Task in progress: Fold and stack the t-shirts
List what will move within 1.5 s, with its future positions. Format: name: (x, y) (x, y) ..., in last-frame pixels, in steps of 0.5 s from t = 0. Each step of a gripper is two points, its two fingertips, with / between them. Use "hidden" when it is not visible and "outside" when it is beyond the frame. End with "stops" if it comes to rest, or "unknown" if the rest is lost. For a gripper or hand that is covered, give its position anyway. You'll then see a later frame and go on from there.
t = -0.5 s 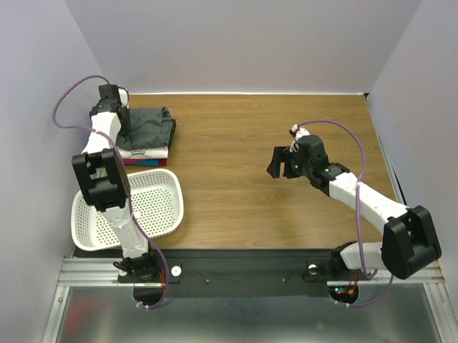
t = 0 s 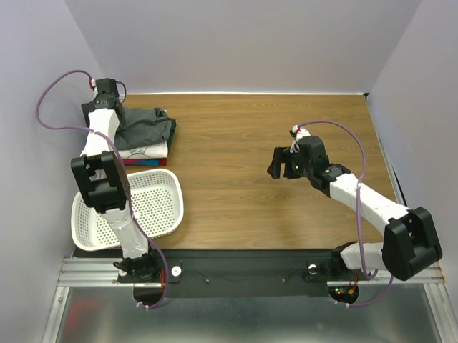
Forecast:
robot's left gripper: (92, 133)/(114, 129) (83, 119)/(111, 105) (177, 148)/(203, 146) (197, 154)/(222, 153)
robot's right gripper: (267, 171)/(285, 169) (268, 170)/(288, 168) (275, 165)/(297, 164) (285, 162)/(308, 161)

